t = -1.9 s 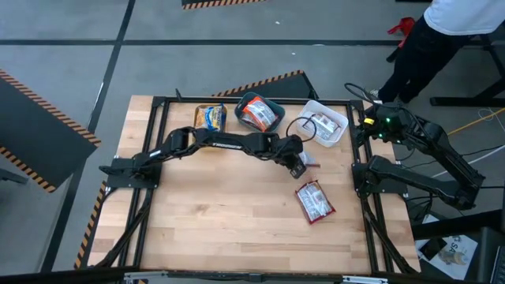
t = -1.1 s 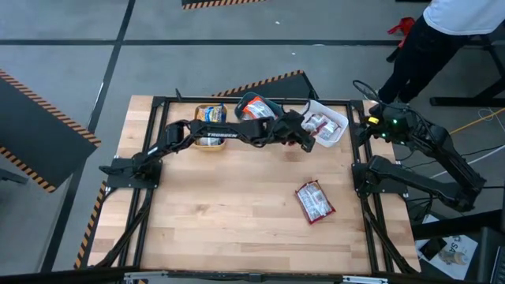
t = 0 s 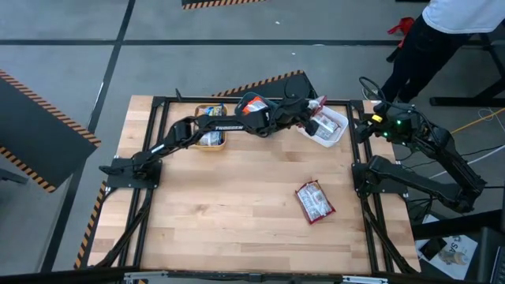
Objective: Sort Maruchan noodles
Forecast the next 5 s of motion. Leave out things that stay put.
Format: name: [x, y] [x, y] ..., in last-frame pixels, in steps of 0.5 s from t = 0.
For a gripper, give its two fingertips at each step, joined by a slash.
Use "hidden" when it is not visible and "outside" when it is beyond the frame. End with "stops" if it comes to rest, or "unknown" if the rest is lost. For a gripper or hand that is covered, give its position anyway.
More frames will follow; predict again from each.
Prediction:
red Maruchan noodle packet: [311, 111] [313, 117] [317, 124] [317, 125] [315, 125] [316, 124] [317, 124] hidden hidden hidden hidden
robot's left gripper: [315, 108]/[315, 108] [315, 112]/[315, 112] [319, 121]/[321, 124] [323, 145]/[325, 148] [297, 151]/[298, 154] [270, 119]/[272, 124] [263, 115]/[265, 120] [261, 116]/[263, 121] [259, 117]/[260, 123] stops
robot's right gripper: [354, 119]/[362, 115] [354, 119]/[362, 115] [351, 123]/[358, 120] [347, 127]/[354, 122] [324, 137]/[328, 130] [308, 142]/[310, 133] [309, 125]/[314, 117] [309, 123]/[314, 115] [312, 135]/[315, 126] [315, 132]/[321, 117] [313, 127]/[317, 113]

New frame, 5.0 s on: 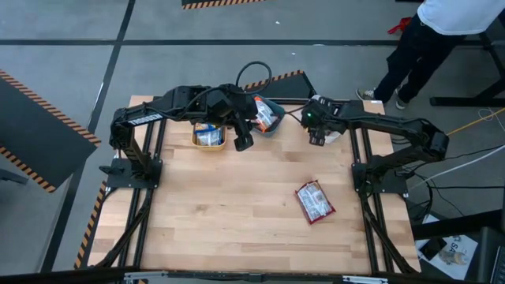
robot's left gripper: [257, 118]/[259, 124] [255, 118]/[256, 124] [254, 118]/[255, 123] [253, 118]/[254, 123] [251, 112]/[253, 118] [251, 111]/[252, 117] [246, 114]/[247, 120] [246, 114]/[247, 120] [245, 112]/[247, 118] [245, 109]/[246, 115] [244, 106]/[245, 112]
robot's right gripper: [313, 127]/[317, 113] [316, 130]/[318, 116] [319, 124]/[320, 122] [323, 117]/[323, 116] [329, 115]/[329, 115] [321, 129]/[325, 123] [320, 131]/[326, 124] [331, 139]/[332, 138] [331, 131]/[331, 130] [340, 133]/[340, 133] [338, 126]/[338, 126]

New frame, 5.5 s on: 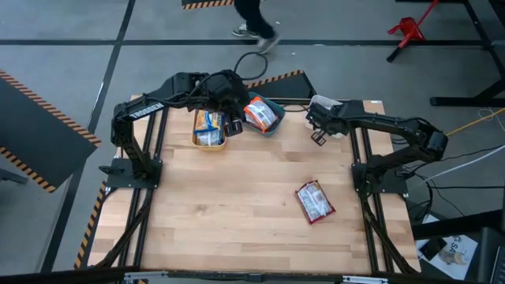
robot's left gripper: [244, 106]/[245, 111] [243, 106]/[244, 112] [242, 106]/[243, 112] [242, 106]/[243, 112] [242, 104]/[243, 110] [242, 104]/[243, 110] [249, 101]/[250, 107] [249, 97]/[250, 103] [256, 97]/[257, 103] [277, 129]/[276, 136] [303, 170]/[302, 182]
robot's right gripper: [329, 125]/[329, 125] [318, 124]/[318, 124] [325, 118]/[325, 118] [327, 123]/[327, 123] [320, 127]/[320, 127] [313, 125]/[313, 125] [337, 116]/[337, 116] [334, 125]/[334, 125] [330, 114]/[330, 114] [351, 124]/[352, 123] [375, 147]/[381, 141]

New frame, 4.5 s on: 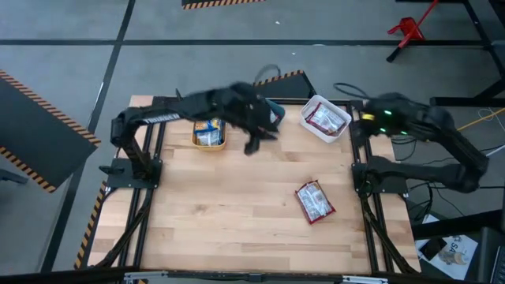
red Maruchan noodle packet: [315, 202] [315, 202] [315, 202] [315, 202] [317, 205] [318, 204] [322, 199] [329, 185] [336, 166] [339, 144] [327, 113]
robot's left gripper: [277, 129]/[276, 136] [303, 170]/[302, 182] [315, 178]/[318, 190] [305, 180]/[310, 193] [303, 190]/[309, 197] [307, 195]/[308, 195] [316, 187]/[316, 187] [324, 181]/[324, 181] [330, 167]/[330, 167] [334, 135]/[334, 135] [320, 105]/[320, 105]
robot's right gripper: [351, 124]/[352, 123] [375, 147]/[381, 141] [378, 154]/[382, 147] [378, 154]/[382, 147] [378, 153]/[382, 147] [378, 153]/[383, 146] [379, 153]/[383, 146] [379, 151]/[383, 144] [379, 150]/[384, 144] [380, 148]/[385, 141] [380, 145]/[386, 139]

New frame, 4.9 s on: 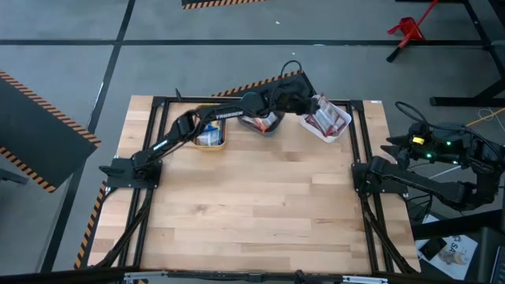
red Maruchan noodle packet: [327, 115] [329, 106] [329, 104] [329, 111] [330, 115] [330, 117] stops
robot's left gripper: [321, 108]/[321, 108] [322, 100]/[322, 100] [324, 97]/[324, 97] [321, 100]/[321, 100] [323, 108]/[323, 108] [322, 113]/[322, 113] [321, 110]/[323, 110] [318, 101]/[323, 101] [324, 77]/[325, 76] [296, 80]/[284, 85] [309, 95]/[301, 98]
robot's right gripper: [380, 146]/[386, 140] [382, 143]/[388, 137] [382, 141]/[389, 135] [382, 141]/[389, 135] [383, 139]/[390, 134] [384, 137]/[392, 132] [383, 139]/[391, 134] [383, 140]/[390, 135] [378, 125]/[385, 118] [365, 130]/[369, 122] [349, 139]/[349, 131]

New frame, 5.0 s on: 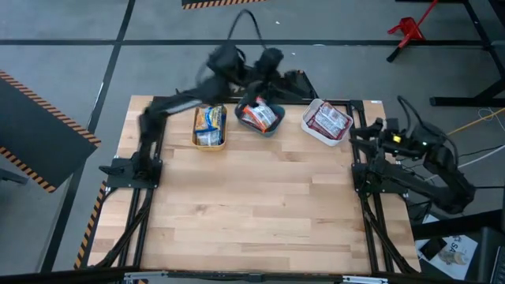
robot's left gripper: [309, 95]/[301, 98] [218, 93]/[218, 104] [190, 128]/[190, 137] [189, 147]/[186, 155] [196, 158]/[193, 165] [199, 155]/[197, 162] [200, 157]/[199, 164] [201, 162]/[199, 169] stops
robot's right gripper: [349, 139]/[349, 131] [344, 142]/[345, 134] [334, 142]/[334, 135] [328, 152]/[326, 144] [320, 160]/[317, 153] [312, 162]/[312, 155] stops

